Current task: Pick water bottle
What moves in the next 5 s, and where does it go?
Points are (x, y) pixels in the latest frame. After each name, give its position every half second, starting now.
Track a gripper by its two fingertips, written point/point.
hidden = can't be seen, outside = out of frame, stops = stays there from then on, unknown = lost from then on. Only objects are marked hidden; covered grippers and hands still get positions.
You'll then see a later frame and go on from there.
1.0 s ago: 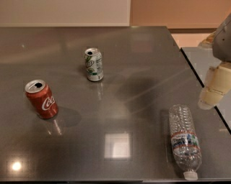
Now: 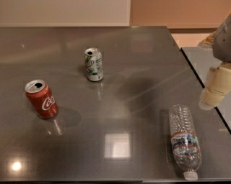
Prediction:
clear plastic water bottle: (184, 141) (184, 141) (184, 141) (184, 141) (184, 141) (184, 141) (184, 141) (184, 141) (184, 141) (183, 137) (181, 128)
robot gripper: (198, 46)/(205, 108) (192, 47)/(209, 114) (189, 46)/(211, 114) (185, 51)/(216, 122) (177, 66)/(224, 134) (169, 82)/(230, 143) (161, 98)/(229, 147) (156, 113)/(225, 149) (156, 125)/(215, 151) (166, 128)/(199, 143) (169, 121)/(195, 134)

